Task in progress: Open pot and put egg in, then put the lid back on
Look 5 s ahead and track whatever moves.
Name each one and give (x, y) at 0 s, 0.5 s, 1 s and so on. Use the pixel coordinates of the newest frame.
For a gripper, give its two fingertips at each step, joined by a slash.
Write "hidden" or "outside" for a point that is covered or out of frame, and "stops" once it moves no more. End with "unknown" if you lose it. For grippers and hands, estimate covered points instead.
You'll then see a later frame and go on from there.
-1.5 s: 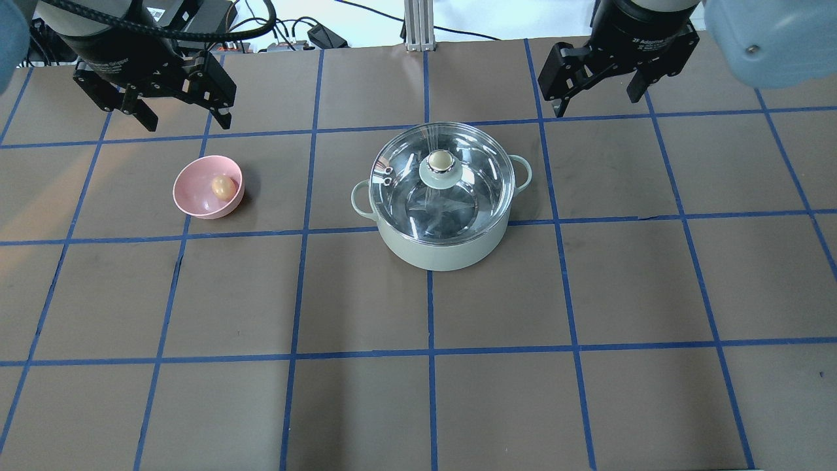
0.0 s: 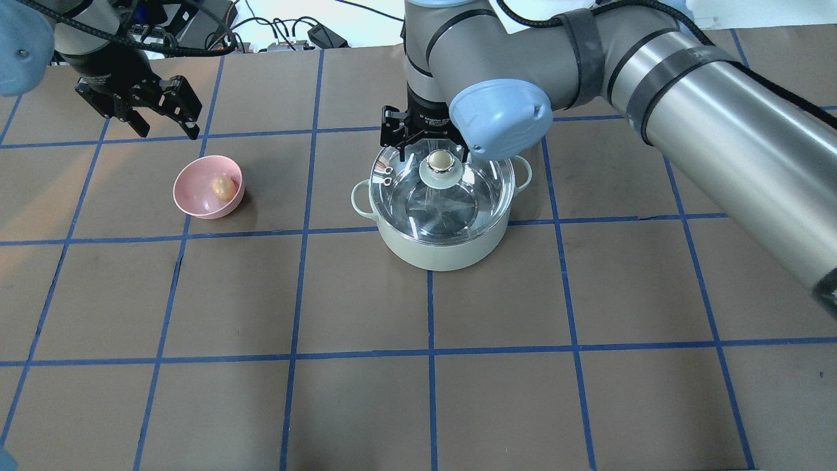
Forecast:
glass pot lid: (442, 182) (443, 181) (444, 181) (445, 180) (465, 164) (538, 142) (615, 138) (631, 146) stops
robot's left gripper: (150, 134)/(196, 136) (159, 152)/(201, 153) (174, 163)/(213, 163) (186, 171)/(217, 171) (195, 180)/(224, 179) (199, 182)/(227, 182) (200, 185)/(228, 184) (203, 190)/(231, 190) (205, 193)/(232, 192) stops
robot's right gripper: (408, 156)/(464, 158) (410, 167)/(463, 168) (416, 167)/(465, 168) (432, 166)/(460, 167) (440, 148)/(470, 149) (523, 121)/(553, 119) (610, 125)/(639, 119) (618, 131)/(647, 124) stops

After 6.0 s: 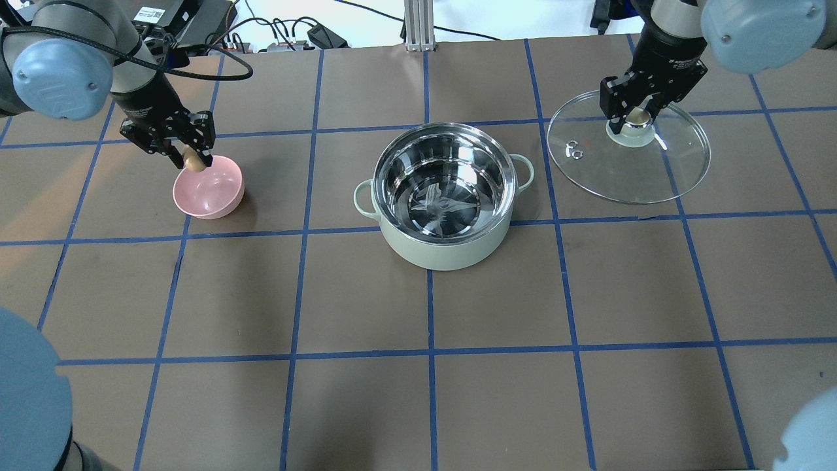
glass pot lid: (629, 147) (628, 147) (628, 147) (628, 147) (628, 147) (608, 147) (547, 148) (486, 149) (468, 159) (456, 170) (445, 181)
brown egg: (192, 160) (264, 131) (352, 144) (402, 161) (419, 188) (418, 196) (416, 188) (414, 180) (411, 182) (409, 184) (407, 187)
robot's left gripper: (185, 166)/(210, 164) (255, 139)/(282, 136) (342, 155)/(369, 152) (397, 168)/(422, 162) (400, 178)/(438, 167) (337, 149)/(390, 141) (195, 109)/(256, 106) (152, 98)/(218, 96) (159, 102)/(224, 99) (175, 97)/(238, 93) (189, 84)/(249, 78)
robot's right gripper: (616, 132)/(645, 126) (615, 133)/(644, 126) (615, 133)/(644, 126) (615, 133)/(644, 126) (615, 133)/(643, 126) (614, 132)/(643, 126) (571, 118)/(602, 113) (476, 125)/(508, 123) (439, 138)/(469, 138) (431, 156)/(460, 156) (431, 167)/(460, 167)

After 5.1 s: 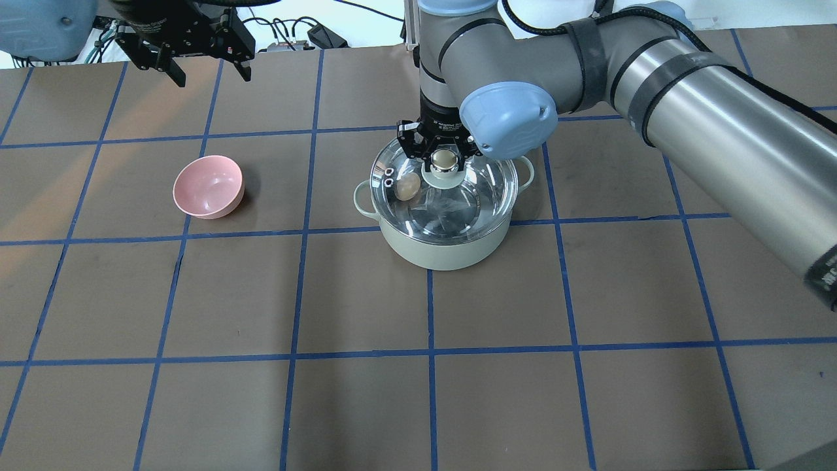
robot's left gripper: (187, 83)/(247, 77) (179, 76)/(240, 70) (169, 92)/(232, 88) (160, 96)/(225, 93) (164, 98)/(228, 94) (174, 108)/(237, 104) (176, 115)/(239, 112) (178, 111)/(241, 107) stops
robot's right gripper: (431, 168)/(460, 167) (428, 170)/(457, 170) (427, 170)/(456, 169) (430, 169)/(458, 168) (430, 168)/(459, 167) (428, 165)/(463, 163) (423, 154)/(473, 151) (488, 121)/(545, 116) (571, 124)/(637, 116) stops

